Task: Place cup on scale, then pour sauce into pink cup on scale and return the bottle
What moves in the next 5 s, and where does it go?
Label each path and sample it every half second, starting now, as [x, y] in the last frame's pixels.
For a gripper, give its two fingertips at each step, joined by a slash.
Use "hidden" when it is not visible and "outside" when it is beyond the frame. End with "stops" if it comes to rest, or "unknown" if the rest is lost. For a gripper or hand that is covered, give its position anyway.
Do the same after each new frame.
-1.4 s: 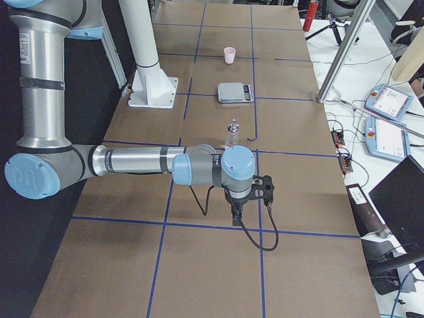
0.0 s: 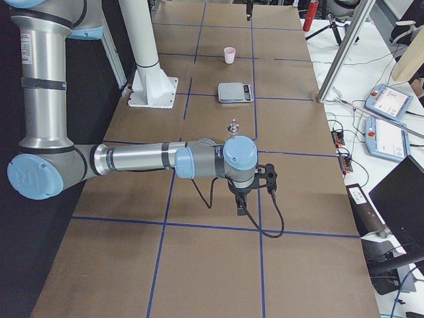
pink cup: [229, 55] [229, 55] [229, 55] [230, 54] [230, 53] [230, 52] [231, 61] [233, 71] [234, 78] [235, 83] [235, 83]
robot's left gripper: [250, 22]/[249, 25] [237, 39]/[239, 44] [232, 42]/[234, 48] [229, 45]/[230, 52] [228, 50]/[229, 53] [230, 50]/[230, 50] [237, 49]/[237, 49] [233, 66]/[233, 66] [232, 76]/[232, 77] [232, 80]/[233, 81] [230, 63]/[234, 68]
robot's right gripper: [240, 186]/[241, 209] [240, 186]/[242, 210] [242, 184]/[244, 208] [244, 181]/[246, 205] [246, 179]/[247, 203] [247, 177]/[248, 201] [246, 176]/[247, 200] [245, 178]/[246, 201] [245, 178]/[246, 201] [246, 176]/[247, 199] [250, 158]/[252, 180]

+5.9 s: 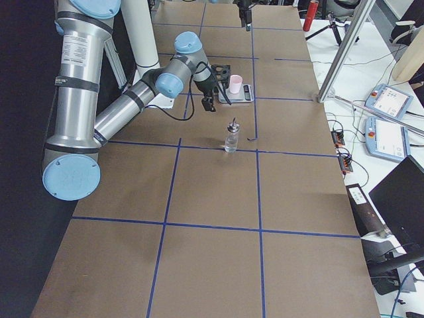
clear glass sauce bottle with metal spout: [232, 137] [232, 137] [232, 137] [232, 137] [232, 137] [232, 137] [232, 137] [232, 136] [236, 128] [240, 120] [245, 99]
robot's left gripper: [245, 28]/[249, 32] [250, 21]/[251, 26] [255, 9]/[254, 16] stops
robot's right gripper: [218, 94]/[215, 111] [216, 102]/[214, 118] [224, 119]/[223, 134] [228, 129]/[227, 142] [231, 133]/[230, 145] [232, 134]/[232, 146] [233, 134]/[232, 146] [235, 134]/[234, 147] [239, 135]/[238, 144] [244, 122]/[244, 131] [250, 99]/[252, 107]

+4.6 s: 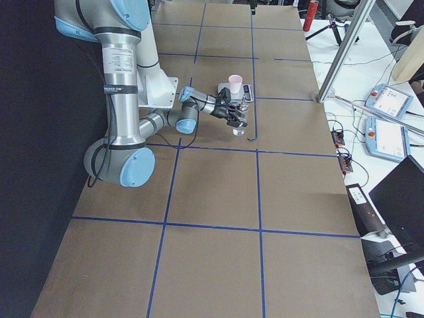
clear glass sauce bottle with metal spout: [240, 119] [246, 98] [247, 97] [247, 94] [247, 91] [247, 89] [247, 87] [247, 87] [247, 87] [246, 88] [244, 90]
robot's left gripper: [257, 8]/[255, 15] [258, 7]/[256, 14] [259, 6]/[257, 13] outside/[260, 8] stops
robot's right gripper: [245, 119]/[246, 127] [250, 97]/[253, 105] [251, 98]/[255, 102] [249, 94]/[253, 91] [249, 91]/[254, 83] [250, 95]/[253, 85] [251, 93]/[254, 82] [253, 89]/[255, 77] [253, 86]/[256, 74] [250, 93]/[253, 82] [247, 94]/[250, 86]

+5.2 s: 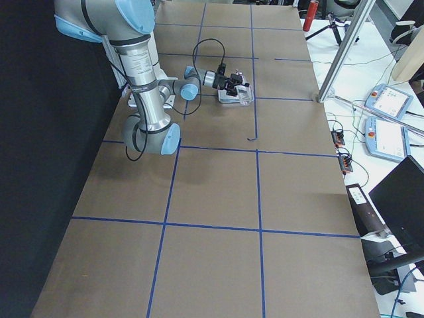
clear glass sauce bottle with metal spout: [243, 91] [242, 105] [242, 118] [241, 130] [239, 138] [236, 141] [235, 140] stops
robot's right gripper: [246, 92]/[249, 86] [246, 93]/[249, 94] [251, 107]/[252, 114] [246, 131]/[246, 140] [245, 136]/[245, 145] [242, 138]/[242, 148] [241, 138]/[241, 147] [240, 136]/[240, 145] [240, 136]/[240, 146] [235, 133]/[236, 146] [221, 133]/[222, 146]

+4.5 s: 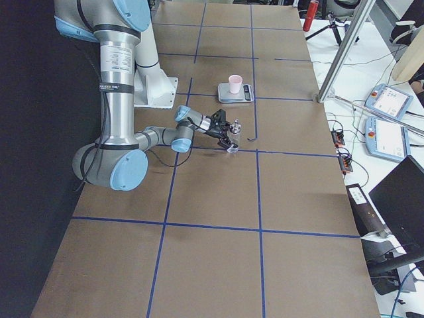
robot's left gripper: outside/[260, 3] outside/[260, 3] outside/[260, 3] outside/[260, 2] outside/[257, 3] outside outside outside outside stops
robot's right gripper: [236, 133]/[237, 146] [223, 133]/[223, 147] [212, 127]/[213, 140] [215, 126]/[218, 143] [231, 145]/[238, 164] [236, 180]/[243, 202] [231, 200]/[237, 222] [233, 194]/[235, 217] stops

